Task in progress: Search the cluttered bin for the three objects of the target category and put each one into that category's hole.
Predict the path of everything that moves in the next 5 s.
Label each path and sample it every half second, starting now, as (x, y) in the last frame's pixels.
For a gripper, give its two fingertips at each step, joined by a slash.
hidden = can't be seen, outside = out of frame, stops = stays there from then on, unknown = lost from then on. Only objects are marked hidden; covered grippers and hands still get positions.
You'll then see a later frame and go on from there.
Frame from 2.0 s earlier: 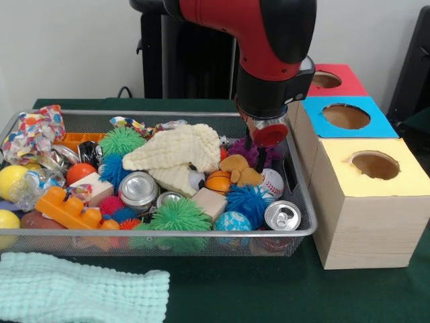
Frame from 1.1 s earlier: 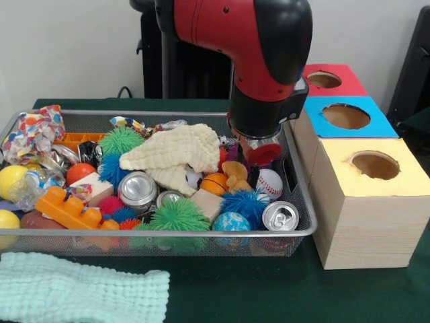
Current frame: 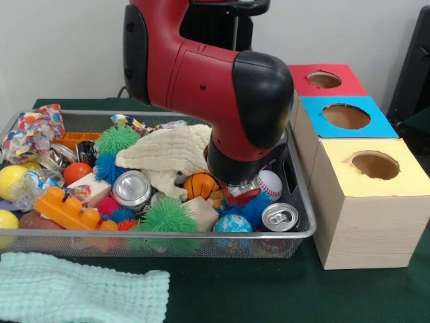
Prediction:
brown plush monkey: (221, 198) (219, 198) (214, 178) (218, 138) (229, 115) (251, 100) (264, 77) (276, 62) (301, 51) (346, 44) (340, 49)
gripper: (220, 200)/(219, 198) (219, 201)/(218, 199) (218, 180)/(217, 178) (215, 142)/(214, 140) (229, 118)/(228, 116) (251, 102)/(249, 101) (265, 78)/(264, 77) (266, 58)/(265, 57) (294, 52)/(293, 51) (348, 45)/(346, 44) (342, 48)/(341, 47)

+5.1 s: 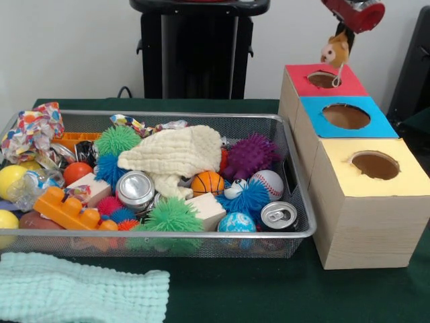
brown plush monkey: (336, 50) (322, 53) (316, 53) (309, 52) (309, 48) (323, 39) (331, 37) (328, 50) (331, 58) stops
gripper: (339, 50)/(338, 48) (318, 55)/(317, 54) (316, 53)/(315, 52) (307, 51)/(306, 50) (306, 49)/(305, 47) (322, 39)/(321, 38) (329, 36)/(328, 35) (327, 49)/(326, 48) (330, 60)/(329, 59) stops

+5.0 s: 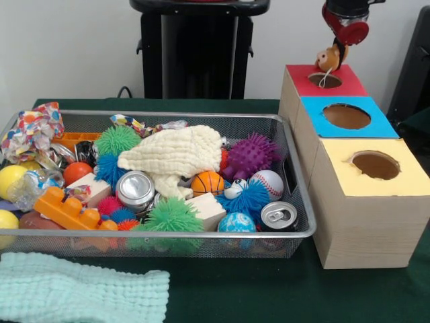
brown plush monkey: (331, 57) (329, 55) (327, 43) (324, 45) (320, 55) (320, 64) (329, 67) (337, 70) (340, 73) stops
gripper: (331, 60)/(330, 59) (329, 57)/(328, 56) (324, 42)/(323, 41) (325, 43)/(324, 42) (319, 58)/(318, 57) (317, 64)/(316, 63) (329, 68)/(328, 67) (335, 69)/(334, 68) (340, 75)/(339, 74) stops

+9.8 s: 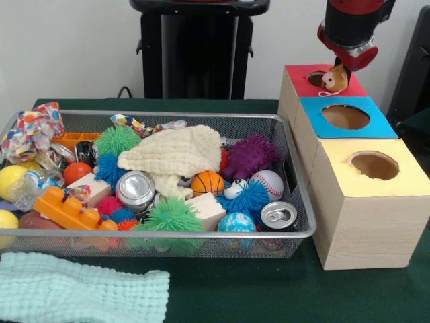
brown plush monkey: (335, 78) (334, 77) (326, 77) (324, 77) (323, 78) stops
gripper: (336, 77)/(335, 76) (335, 77)/(328, 71) (330, 81)/(316, 68) (328, 82)/(314, 69) (328, 84)/(314, 72) (323, 83)/(322, 82) stops

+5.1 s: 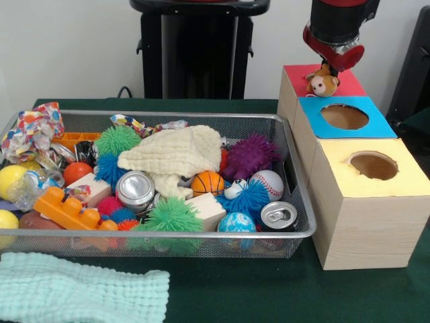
brown plush monkey: (322, 81) (322, 81) (322, 80) (322, 80) (322, 80) (322, 79) (322, 78) (321, 77) (312, 74) (308, 73) (316, 70)
gripper: (322, 83)/(321, 82) (322, 83)/(321, 82) (322, 83)/(321, 82) (322, 83)/(321, 82) (322, 83)/(321, 82) (322, 83)/(321, 82) (322, 83)/(321, 82) (320, 83)/(320, 82) (312, 80)/(311, 80) (308, 79)/(307, 78) (313, 75)/(312, 75)

